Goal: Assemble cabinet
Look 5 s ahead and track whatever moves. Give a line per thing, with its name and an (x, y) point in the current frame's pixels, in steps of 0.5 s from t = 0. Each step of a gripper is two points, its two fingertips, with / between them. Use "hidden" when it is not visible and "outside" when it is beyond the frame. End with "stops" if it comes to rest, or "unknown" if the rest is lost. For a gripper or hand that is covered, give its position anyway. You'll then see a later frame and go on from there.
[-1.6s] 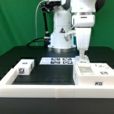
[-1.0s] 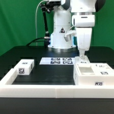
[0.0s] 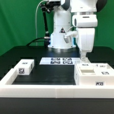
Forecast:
white cabinet door: (84, 64) (85, 66) (87, 68) (89, 70) stops
gripper: (83, 59)/(82, 59) (83, 61)/(83, 60) (85, 64)/(85, 63) (88, 66)/(88, 66) (90, 69)/(86, 64) (90, 70)/(86, 63) (87, 62)/(85, 56) (84, 60)/(87, 55) (80, 60)/(95, 56) (80, 60)/(100, 57) (83, 60)/(105, 60)

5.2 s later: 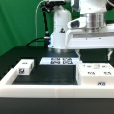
gripper: (83, 60)/(105, 60) (86, 60)/(107, 60) (84, 62)/(105, 62) (81, 68)/(102, 67) (81, 70)/(102, 70) (80, 73)/(100, 73) (78, 74)/(99, 73) (79, 75)/(100, 74) (84, 75)/(96, 74) (90, 75)/(90, 75) (90, 73)/(91, 73)

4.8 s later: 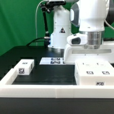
white cabinet door: (88, 68) (89, 67) (89, 65) (90, 64) (90, 63) (90, 63) (90, 64) (90, 64) (91, 69) (91, 70) (90, 70)
white cabinet body: (96, 74) (96, 72) (96, 70) (97, 68) (97, 66) (97, 65) (97, 65) (97, 65) (98, 67) stops
gripper: (90, 75)/(90, 75) (91, 67)/(91, 67) (91, 65)/(91, 65) (93, 54)/(93, 54) (92, 54)/(92, 54) (93, 49)/(93, 49) (93, 46)/(93, 46) (93, 46)/(93, 46) (95, 42)/(95, 42) (95, 42)/(95, 42) (88, 42)/(102, 42)

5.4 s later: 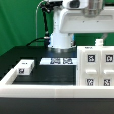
white rectangular cabinet top block: (25, 67) (25, 67) (25, 67) (25, 67) (25, 67) (25, 67) (25, 67) (25, 67) (25, 67) (25, 67) (31, 59)
gripper: (77, 45)/(100, 44) (48, 51)/(70, 50) (50, 51)/(71, 50) (27, 55)/(48, 54) (15, 56)/(36, 55) (8, 58)/(28, 59) (13, 63)/(34, 64) (13, 66)/(33, 66) (15, 68)/(32, 68) (17, 68)/(31, 68) (25, 56)/(39, 56)

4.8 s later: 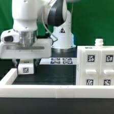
white rectangular cabinet top block: (26, 66) (40, 49) (55, 41) (70, 32) (94, 27) (98, 30) (100, 33) (101, 37) (102, 39) stops
gripper: (20, 64)/(34, 64) (36, 46)/(51, 45) (46, 41)/(61, 41) (57, 32)/(73, 32) (91, 29)/(109, 30) (88, 31)/(107, 32) (89, 35)/(108, 36) (90, 38)/(109, 39) (91, 40)/(110, 41) (87, 40)/(113, 42) (86, 38)/(113, 39)

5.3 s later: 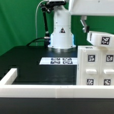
white cabinet door: (91, 70) (91, 70) (90, 70) (89, 70) (89, 70) (90, 70) (92, 70) (93, 70) stops
white cabinet body: (97, 67) (97, 67) (96, 67) (96, 67) (96, 67) (96, 67) (98, 67) (99, 67) stops
white rectangular cabinet top block: (102, 39) (101, 39) (100, 39) (98, 39) (96, 39) (96, 39) (99, 39) (101, 39) stops
gripper: (88, 32)/outside (83, 34)/(110, 35) (89, 36)/(107, 37) (89, 36)/(108, 37) (90, 36)/(109, 37) (94, 36)/(107, 38) (102, 37)/(105, 38) (105, 35)/(107, 37) (107, 27)/(111, 27) (102, 28)/outside (97, 30)/outside

